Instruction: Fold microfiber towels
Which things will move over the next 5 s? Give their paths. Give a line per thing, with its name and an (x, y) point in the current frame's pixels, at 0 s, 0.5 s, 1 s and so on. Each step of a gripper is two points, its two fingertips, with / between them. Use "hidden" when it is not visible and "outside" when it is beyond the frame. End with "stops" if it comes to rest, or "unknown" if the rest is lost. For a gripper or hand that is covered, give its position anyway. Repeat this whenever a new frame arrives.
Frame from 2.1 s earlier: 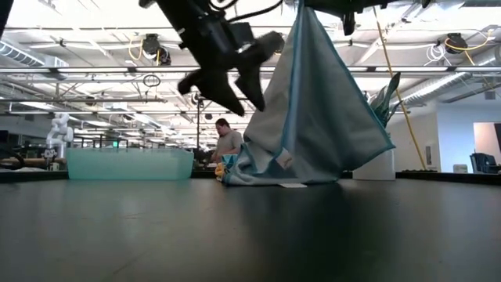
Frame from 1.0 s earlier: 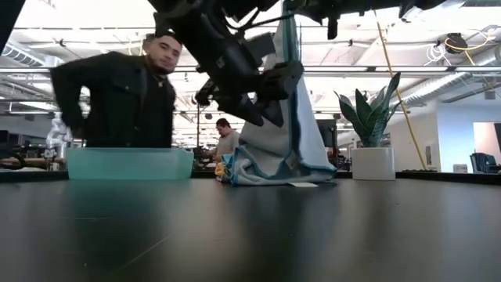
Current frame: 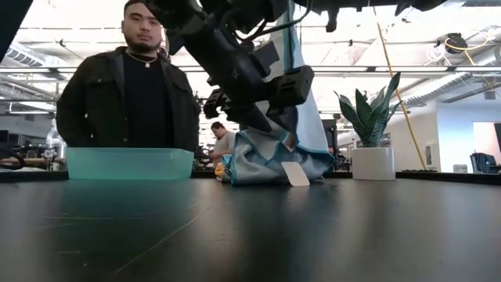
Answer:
light blue microfiber towel with tags: (285, 130) (285, 129) (285, 128) (285, 126) (286, 128) (287, 130) (287, 131) (287, 132) (287, 133) (284, 133) (269, 122)
robot's left gripper: (273, 129)/(292, 127) (270, 135)/(288, 133) (267, 107)/(267, 107) (270, 113)/(274, 111) (289, 129)/(300, 125) (286, 131)/(297, 127) (284, 134)/(295, 131) (289, 141)/(299, 139) (289, 151)/(299, 150) (286, 116)/(286, 115) (219, 61)/(219, 61)
robot's right gripper: outside outside (286, 0)/(286, 0) outside (289, 4)/(289, 4) (291, 7)/(291, 7) (290, 8)/(290, 8) (290, 9)/(290, 9) (290, 12)/(290, 12) (291, 27)/(291, 27) (303, 37)/(303, 37)

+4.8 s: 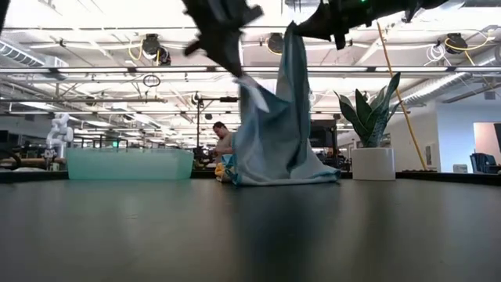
light blue microfiber towel with tags: (279, 129) (254, 111) (255, 103) (257, 94) (254, 96) (244, 111) (248, 166) (250, 197) stops
robot's left gripper: (244, 77)/(244, 77) (188, 43)/(188, 43) (187, 2)/(187, 2) (175, 12)/(175, 12) (166, 11)/(166, 11) outside outside outside (140, 122)/(149, 110) (149, 127)/(160, 117) (150, 126)/(161, 116)
robot's right gripper: (293, 33)/(293, 33) (333, 37)/(333, 37) outside (327, 31)/(327, 31) (365, 20)/(365, 20) (394, 55)/(394, 55) (467, 64)/(467, 64) outside (469, 92)/(465, 101) outside outside

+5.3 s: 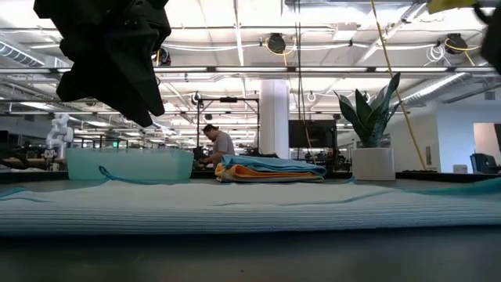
robot's right gripper: outside outside outside outside outside outside outside outside (487, 129)/(487, 129) outside outside

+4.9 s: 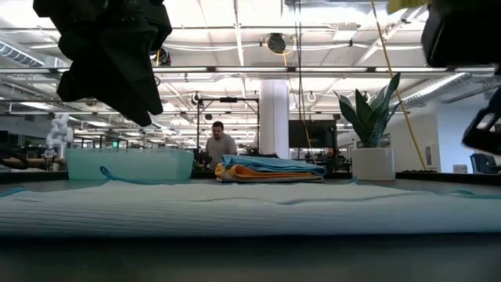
light blue microfiber towel with tags: (252, 201) (252, 201) (252, 201) (252, 202) (252, 203) (251, 210) (250, 211) (250, 211) (248, 211) (243, 210) (243, 210)
robot's left gripper: (149, 125)/(159, 115) (148, 126)/(158, 116) (149, 126)/(158, 115) (149, 126)/(158, 116) (100, 128)/(108, 114) outside outside outside outside outside outside
robot's right gripper: outside outside outside outside outside outside outside (444, 137)/(444, 137) (445, 136)/(445, 136) (448, 141)/(448, 141) (386, 142)/(386, 142)

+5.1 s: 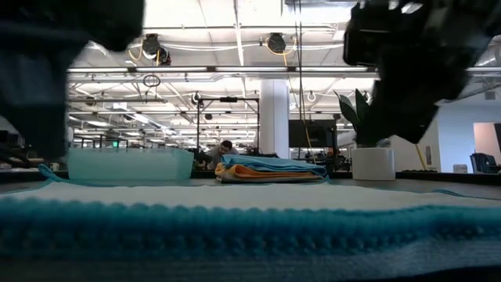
light blue microfiber towel with tags: (243, 210) (243, 210) (243, 210) (243, 210) (246, 209) (256, 206) (269, 201) (283, 196) (288, 194) stops
robot's left gripper: (53, 158)/(53, 158) (95, 190)/(96, 190) (86, 192)/(86, 192) (103, 184)/(103, 184) (115, 183)/(116, 183) (102, 187)/(103, 187) (122, 163)/(123, 163) (176, 120)/(178, 120) (187, 135)/(198, 132) (174, 144)/(184, 142) (176, 147)/(185, 144)
robot's right gripper: (364, 142)/(364, 142) (324, 154)/(324, 154) (320, 169)/(320, 169) (336, 187)/(336, 187) (361, 206)/(361, 206) (412, 197)/(412, 197) (385, 163)/(385, 163) (393, 156)/(393, 156) (401, 130)/(403, 136) (386, 124)/(392, 135) (388, 137)/(397, 145)

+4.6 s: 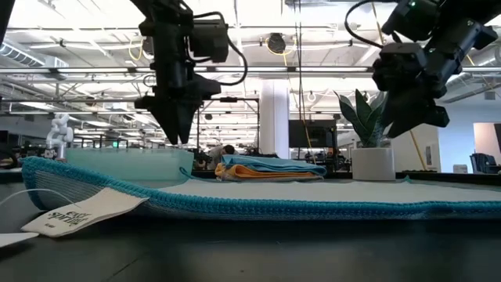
robot's left gripper: (175, 144)/(184, 143) (175, 155)/(183, 152) (187, 165)/(198, 161) (178, 169)/(189, 166) (176, 177)/(187, 173) (182, 175)/(192, 171) (182, 175)/(192, 171) (195, 159)/(205, 153) (185, 164)/(194, 160) (191, 173)/(201, 170) (182, 175)/(192, 173)
robot's right gripper: (383, 125)/(390, 135) (388, 137)/(397, 145) (403, 141)/(411, 149) (401, 153)/(411, 158) (407, 168)/(418, 172) (397, 174)/(407, 179) (401, 179)/(409, 182) stops

